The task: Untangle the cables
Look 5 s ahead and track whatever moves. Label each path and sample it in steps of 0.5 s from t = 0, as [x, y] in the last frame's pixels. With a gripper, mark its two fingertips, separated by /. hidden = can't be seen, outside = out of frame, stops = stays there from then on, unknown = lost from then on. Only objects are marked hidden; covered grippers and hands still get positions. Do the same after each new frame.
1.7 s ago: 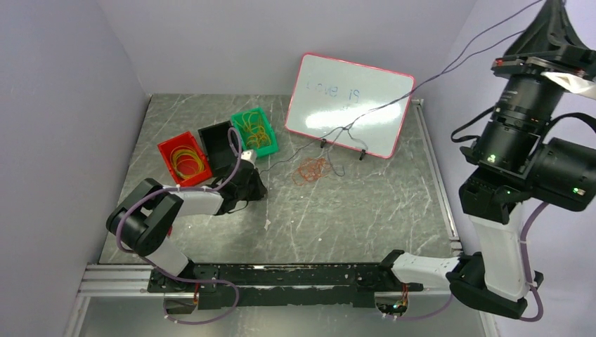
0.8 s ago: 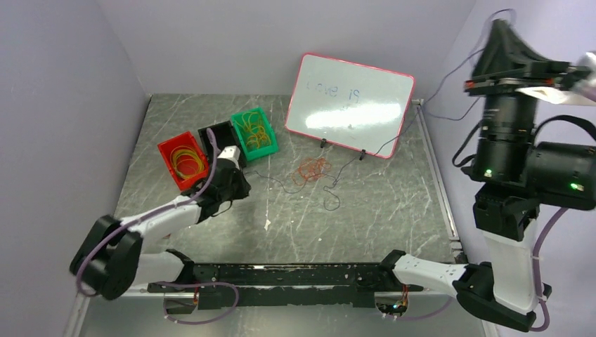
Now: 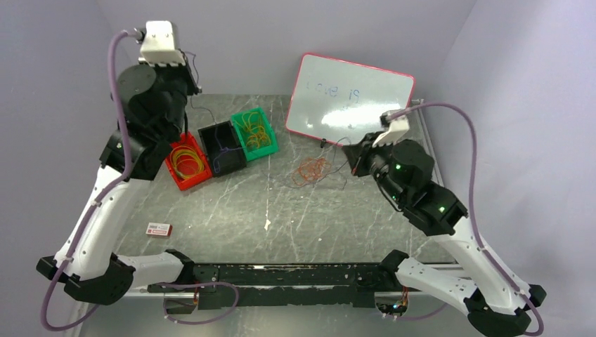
thin purple cable: [212, 126] [229, 112] [238, 104] [237, 103] [237, 103] [237, 103] [243, 75] [197, 114] [210, 114] [223, 111] [219, 119]
thin purple cable: [315, 169] [304, 202] [298, 220] [298, 220] [298, 220] [298, 220] [294, 216] stops
robot's left gripper: [184, 56]/[186, 56] [198, 32]/[199, 33] [222, 35]/[223, 35] [222, 32]/[223, 33] [221, 32]/[223, 33] [221, 32]/[222, 33] [202, 18]/[203, 18] [204, 17]/[205, 17] [200, 25]/[202, 26] [210, 51]/[211, 51] [204, 60]/[205, 60]
robot's right gripper: [344, 146]/[344, 146] [322, 185]/[332, 182] [292, 189]/[301, 177] [252, 174]/[258, 161] [244, 176]/[248, 165] [243, 173]/[243, 173] [275, 210]/[275, 210] [272, 202]/[279, 194] [269, 181]/[282, 167] [269, 186]/[281, 173] [269, 188]/[281, 175]

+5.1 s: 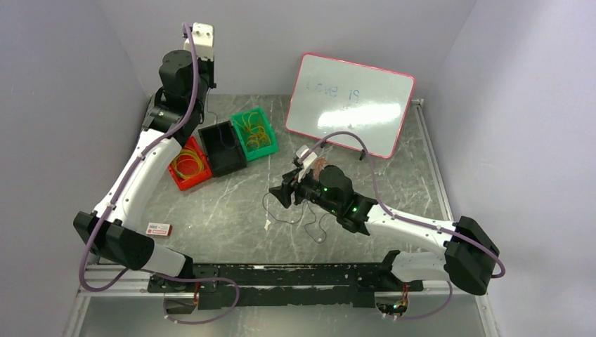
thin purple cable: [215, 123] [217, 119] [219, 130] [219, 130] [222, 141] stops
robot's left gripper: [203, 60]/[204, 60] [195, 56]/[196, 56] [197, 68]/[198, 68] [203, 77]/[204, 78] [222, 117]/[223, 117] [232, 131]/[233, 131] [225, 135]/[225, 134] [227, 141]/[230, 139] [218, 134]/[232, 128] [198, 118]/[221, 112] [191, 138]/[217, 134]
robot's right gripper: [269, 189]/[282, 176] [269, 190]/[281, 177] [268, 190]/[281, 177] [268, 191]/[280, 178] [269, 193]/[281, 180] [270, 195]/[282, 182] [271, 196]/[283, 184] [271, 196]/[283, 184] [271, 196]/[284, 184] [285, 185]/[301, 178] [300, 196]/[318, 195]

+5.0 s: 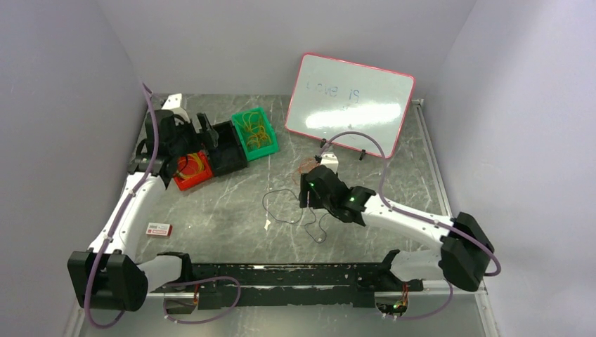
thin purple cable: [296, 215] [296, 215] [296, 213] [297, 199] [277, 164] [236, 120] [211, 120] [214, 126] [216, 133] [218, 136] hidden
robot's left gripper: [191, 139]/[217, 135] [198, 147]/[222, 144] [200, 149]/[223, 145] [207, 149]/[228, 149] [206, 141]/[228, 146] [157, 138]/[184, 131] [145, 160]/[173, 149] [144, 162]/[173, 151] [151, 161]/[179, 151] [156, 160]/[184, 151] [158, 160]/[186, 152]
robot's right gripper: [300, 196]/[318, 195] [300, 198]/[316, 200] [307, 197]/[309, 197] [306, 182]/[306, 182] [291, 138]/[291, 138] [250, 101]/[250, 101] [209, 92]/[209, 92] [219, 103]/[219, 103] [229, 104]/[229, 104] [223, 123]/[223, 123] [210, 133]/[210, 133]

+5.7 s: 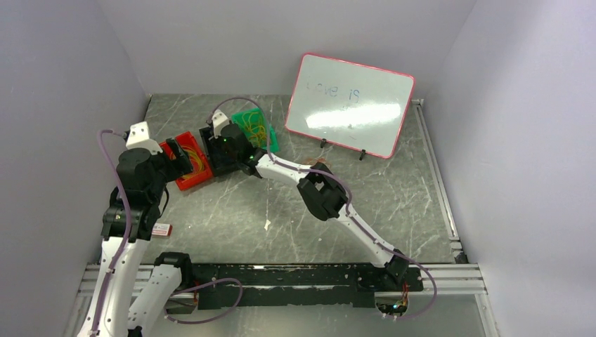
robot's left gripper: [159, 160]/[187, 152] [161, 160]/[188, 153] [162, 161]/[189, 154] [162, 162]/[189, 155] [162, 162]/[189, 155] [162, 162]/[189, 155] [166, 162]/[192, 155] [170, 162]/[196, 156] stops
robot's right gripper: [216, 140]/[216, 140] [218, 142]/[218, 142] [228, 140]/[228, 140] [217, 146]/[217, 145] [216, 147]/[220, 143] [206, 128]/[218, 120] [224, 128]/[236, 121] [253, 127]/[263, 121] [254, 140]/[258, 135] [251, 141]/[254, 138] [247, 140]/[250, 137]

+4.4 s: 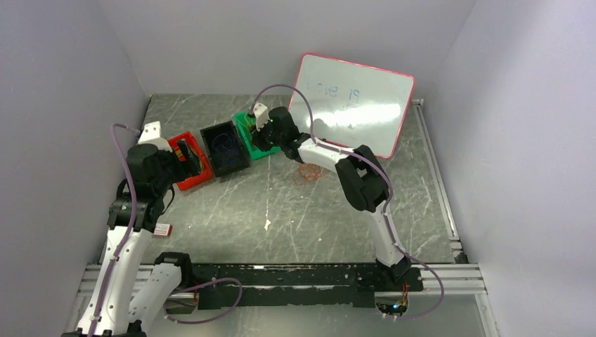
robot's right gripper: [251, 142]/[255, 138] [247, 138]/[250, 135] [249, 139]/[250, 138] [251, 133]/[251, 133] [228, 130]/[228, 130] [225, 143]/[225, 143] [228, 144]/[228, 144] [227, 152]/[230, 149] [224, 144]/[232, 136] [227, 148]/[235, 141] [269, 148]/[281, 144]

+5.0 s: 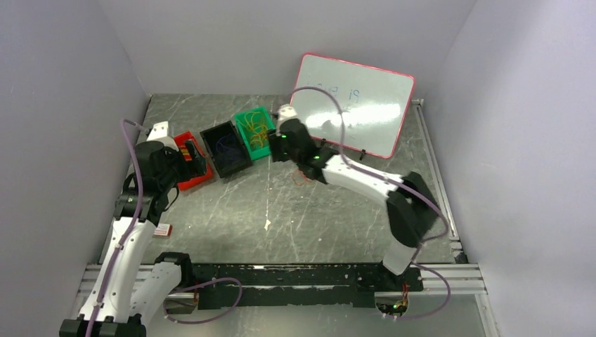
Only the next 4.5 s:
orange cable: [312, 170] [312, 170] [311, 171] [310, 171] [299, 160] [281, 149] [264, 140] [261, 143] stops
robot's left gripper: [180, 164]/[205, 159] [187, 163]/[212, 155] [187, 162]/[212, 154] [188, 162]/[213, 155] [183, 153]/[210, 149] [198, 131]/[224, 139] [227, 136]/[241, 152] [242, 143]/[251, 151] [245, 143]/[252, 149] [253, 145]/[253, 145]
robot's right gripper: [270, 148]/[282, 144] [312, 154]/[329, 154] [307, 167]/[318, 167] [311, 169]/[312, 169] [315, 141]/[315, 141] [292, 120]/[292, 120] [268, 130]/[268, 130] [266, 132]/[266, 132] [266, 137]/[266, 137] [269, 141]/[269, 141]

